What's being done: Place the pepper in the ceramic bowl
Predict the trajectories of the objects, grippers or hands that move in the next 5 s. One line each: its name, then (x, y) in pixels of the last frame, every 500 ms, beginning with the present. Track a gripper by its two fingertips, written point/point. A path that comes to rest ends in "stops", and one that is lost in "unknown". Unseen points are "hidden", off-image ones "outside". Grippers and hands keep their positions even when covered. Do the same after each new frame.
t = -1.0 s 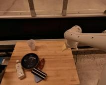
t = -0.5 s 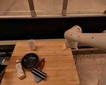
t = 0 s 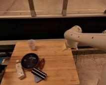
robot's right gripper: (63, 50)/(75, 48) (63, 50)/(75, 48) (63, 50)/(75, 48) (60, 52)/(71, 49) (51, 55)/(61, 51) (48, 56)/(58, 52) (47, 58)/(56, 54) (43, 62)/(53, 58) (41, 64)/(50, 60) (40, 65)/(49, 61) (40, 66)/(49, 61)

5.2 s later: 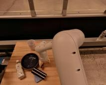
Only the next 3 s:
red pepper: (42, 64) (45, 61) (47, 59) (44, 56) (36, 57) (33, 59) (33, 60)
robot's right gripper: (41, 66)/(48, 62) (44, 64)/(46, 63) (47, 59)/(48, 59) (44, 56)/(44, 56) (36, 58)/(36, 58) (32, 61)/(34, 60) (29, 63)/(36, 57)

